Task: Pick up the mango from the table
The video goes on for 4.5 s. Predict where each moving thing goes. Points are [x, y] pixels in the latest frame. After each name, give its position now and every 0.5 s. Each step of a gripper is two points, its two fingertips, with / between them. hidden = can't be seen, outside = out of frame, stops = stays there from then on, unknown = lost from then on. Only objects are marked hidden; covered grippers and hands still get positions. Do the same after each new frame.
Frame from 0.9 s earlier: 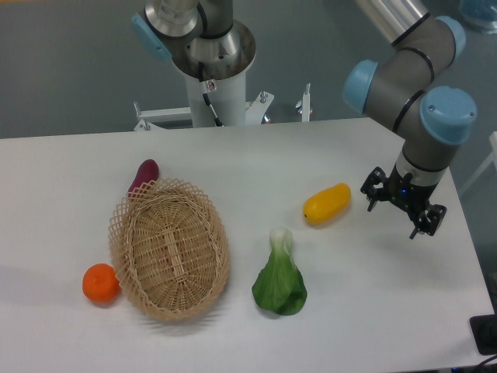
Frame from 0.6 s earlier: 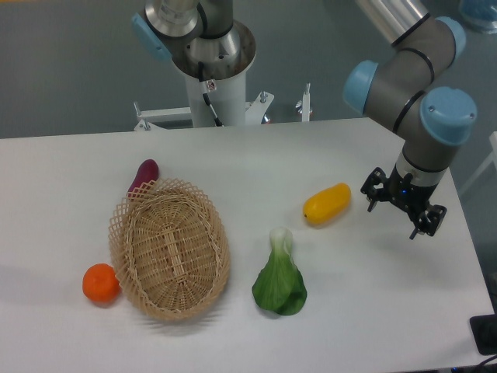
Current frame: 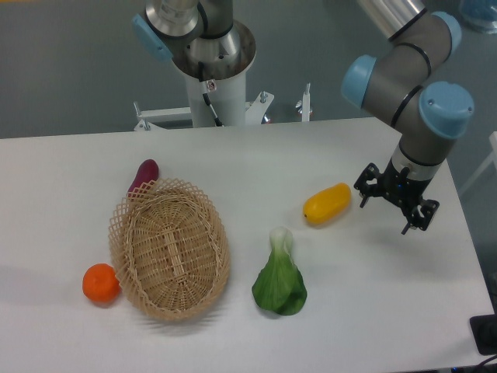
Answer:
yellow mango: [327, 204] [327, 204] [327, 204] [327, 204] [327, 204] [325, 204] [330, 204] [351, 200] [373, 195] [389, 192]
gripper: [403, 229]/[365, 205] [384, 223]/[348, 199] [365, 220]/[332, 195] [349, 215]/[319, 189] [339, 216]/[310, 189] [337, 221]/[308, 196] [335, 214]/[321, 202] [352, 210]/[337, 198] [383, 204]/[368, 193] [396, 202]/[379, 190]

